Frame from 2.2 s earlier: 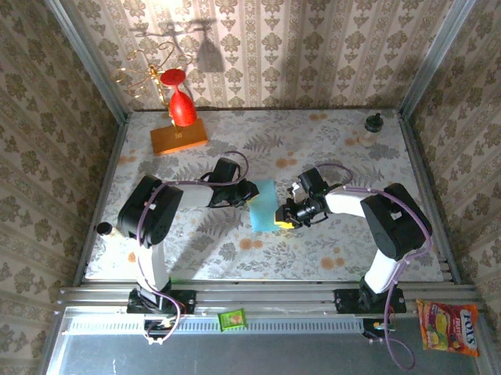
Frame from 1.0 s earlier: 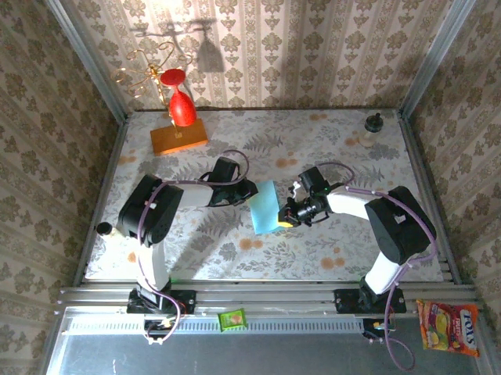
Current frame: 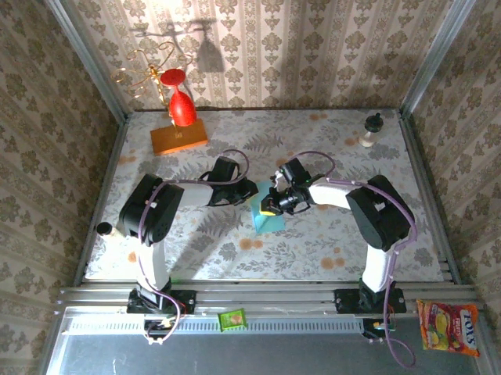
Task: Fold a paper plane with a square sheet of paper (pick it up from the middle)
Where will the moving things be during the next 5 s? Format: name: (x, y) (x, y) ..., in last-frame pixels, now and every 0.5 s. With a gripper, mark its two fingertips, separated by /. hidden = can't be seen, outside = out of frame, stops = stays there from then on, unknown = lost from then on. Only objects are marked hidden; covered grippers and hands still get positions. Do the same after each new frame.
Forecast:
robot's left gripper: (255, 194)/(258, 192) (255, 194)/(258, 192) (255, 194)/(258, 192) (255, 194)/(258, 192) (255, 194)/(258, 192) (255, 194)/(258, 192) (242, 186)/(246, 184) (250, 198)/(251, 198) (255, 206)/(255, 206) stops

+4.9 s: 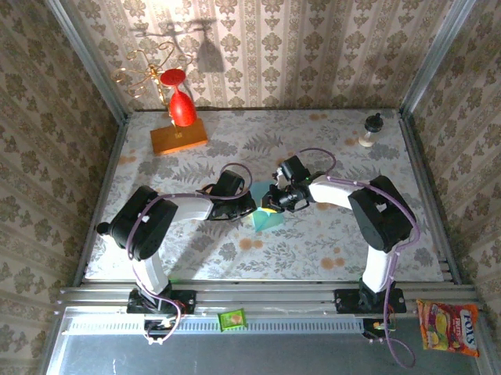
robot's left gripper: (255, 208)/(255, 208) (255, 209)/(255, 208) (256, 209)/(256, 208) (256, 209)/(256, 208) (256, 209)/(256, 209) (256, 208)/(256, 208) (254, 209)/(255, 209) (253, 208)/(254, 208) (254, 208)/(257, 206) (259, 218)/(259, 218) (259, 219)/(259, 219)
robot's right gripper: (263, 207)/(265, 207) (268, 211)/(269, 211) (277, 204)/(279, 205) (276, 198)/(277, 199) (275, 202)/(276, 202) (286, 189)/(288, 190) (265, 210)/(267, 211) stops

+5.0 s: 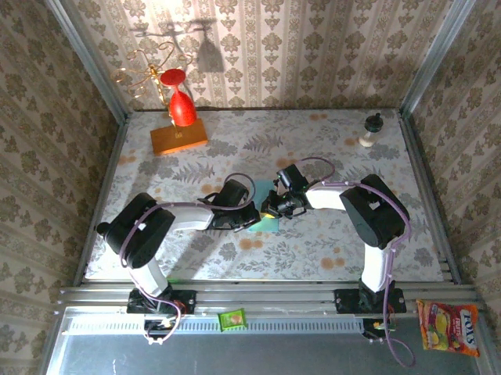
robot's left gripper: (258, 219)/(259, 219) (257, 220)/(258, 220) (248, 230)/(248, 230) (254, 218)/(254, 218) (252, 221)/(252, 220) (252, 221)/(253, 221) (254, 220)/(254, 220) (253, 224)/(253, 224) (254, 224)/(254, 223) (255, 205)/(259, 203) (253, 208)/(257, 205)
robot's right gripper: (263, 212)/(264, 213) (263, 212)/(264, 213) (264, 212)/(265, 213) (264, 212)/(265, 213) (264, 212)/(266, 213) (259, 218)/(260, 218) (258, 219)/(259, 219) (260, 217)/(261, 217) (285, 193)/(286, 194) (281, 195)/(288, 199) (275, 203)/(281, 206)

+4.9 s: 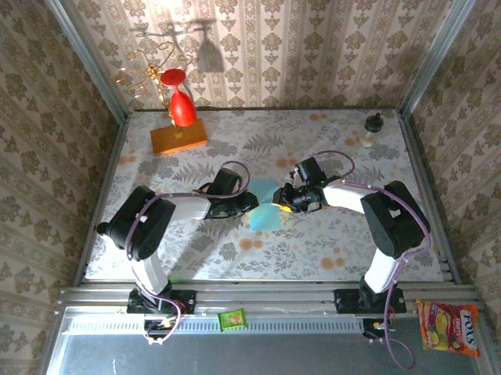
light blue paper sheet: (264, 205) (264, 205) (264, 205) (264, 205) (264, 205) (264, 205) (263, 205) (262, 204) (263, 194) (255, 185) (255, 183)
robot's left gripper: (254, 207)/(258, 204) (253, 208)/(257, 206) (253, 208)/(257, 206) (253, 208)/(257, 206) (253, 208)/(257, 206) (253, 208)/(257, 206) (253, 208)/(258, 205) (248, 207)/(255, 202) (228, 200)/(241, 185) (244, 198)/(255, 185) (246, 189)/(252, 181)
robot's right gripper: (275, 201)/(281, 205) (274, 204)/(279, 207) (272, 205)/(276, 208) (271, 203)/(275, 206) (271, 204)/(275, 207) (269, 206)/(272, 209) (263, 208)/(265, 210) (263, 209)/(264, 210) (262, 189)/(263, 189) (255, 184)/(256, 186) (255, 184)/(256, 186)

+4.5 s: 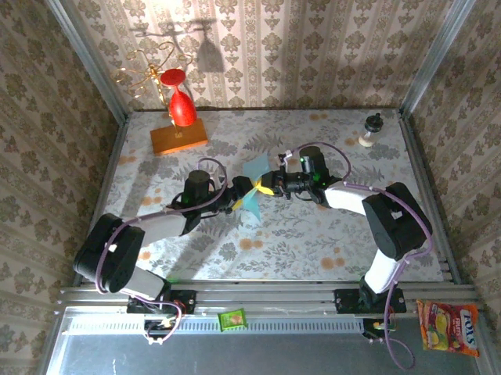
light blue paper sheet: (255, 185) (255, 183) (255, 181) (256, 180) (252, 178) (233, 175) (221, 185) (227, 196) (229, 198) stops
robot's left gripper: (245, 198)/(255, 185) (246, 189)/(252, 181) (246, 186)/(249, 181) (247, 184)/(248, 183) (244, 184)/(244, 183) (229, 177)/(230, 177) (216, 182)/(217, 183) (239, 194)/(247, 197) (205, 192)/(225, 188) (187, 201)/(211, 189) (191, 199)/(214, 187)
robot's right gripper: (255, 184)/(256, 186) (255, 184)/(256, 186) (256, 183)/(257, 185) (257, 183)/(258, 184) (262, 178)/(266, 185) (282, 179)/(293, 188) (293, 179)/(306, 189) (301, 184)/(313, 195) (276, 189)/(283, 193) (236, 205)/(240, 206) (239, 208)/(244, 208)

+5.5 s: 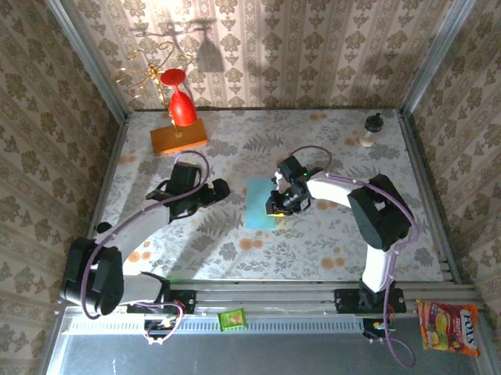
robot's left gripper: (204, 201)/(226, 190) (229, 208)/(247, 198) (236, 209)/(248, 203) (242, 215)/(250, 211) (249, 212)/(256, 208) (249, 209)/(254, 206) (248, 205)/(251, 203) (251, 205)/(252, 204) stops
robot's right gripper: (269, 213)/(273, 213) (269, 201)/(273, 203) (270, 204)/(274, 205) (270, 204)/(274, 205) (270, 204)/(274, 205) (270, 204)/(274, 205) (270, 204)/(274, 205) (269, 203)/(274, 205) (272, 193)/(286, 197) (269, 207)/(286, 201) (253, 225)/(266, 209)

